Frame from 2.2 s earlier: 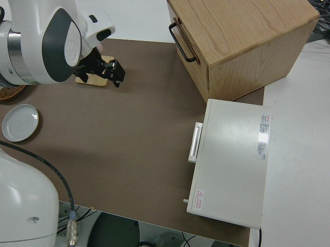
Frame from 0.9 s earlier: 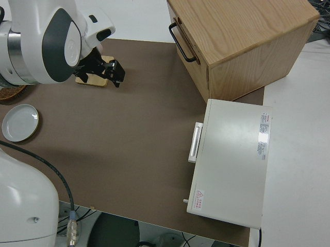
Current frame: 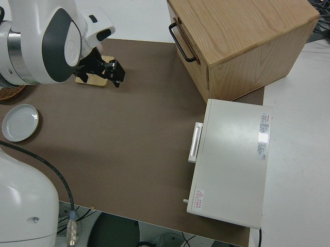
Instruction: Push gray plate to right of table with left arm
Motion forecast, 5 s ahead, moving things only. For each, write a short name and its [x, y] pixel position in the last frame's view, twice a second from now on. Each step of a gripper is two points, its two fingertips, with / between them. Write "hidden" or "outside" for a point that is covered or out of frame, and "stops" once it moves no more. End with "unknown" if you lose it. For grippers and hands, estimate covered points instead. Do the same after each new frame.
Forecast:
gray plate: [20, 123] [20, 123] [20, 123] [20, 123] [20, 123] [20, 123] [20, 123] [20, 125] [25, 127] [36, 130] [49, 135]
left gripper: outside outside outside outside outside outside [8, 127]/[10, 125] [6, 128]/[8, 126] [11, 129]/[13, 126] [21, 132]/[23, 130] [33, 136]/[35, 134]

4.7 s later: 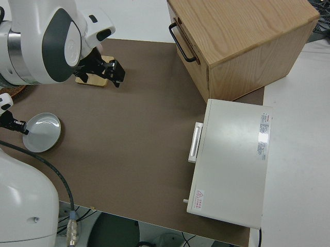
gray plate: [42, 132] [55, 137] [67, 139] [78, 140] [89, 141] [98, 140] [104, 140] [109, 139] [112, 138] stops
left gripper: [27, 134]/[28, 132] [39, 138]/[41, 136] [50, 141]/[52, 138] [61, 143]/[62, 140] [72, 145]/[73, 142] [80, 145]/[81, 142] [86, 144]/[88, 141] [93, 144]/[94, 141] [94, 140]/[95, 137] [81, 129]/[82, 126] [66, 117]/[67, 114]

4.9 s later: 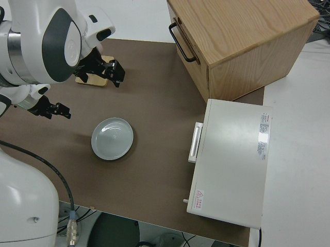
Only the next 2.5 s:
left gripper: [69, 118]/[71, 115] [43, 107]/[45, 104] [17, 95]/[19, 92] outside outside outside

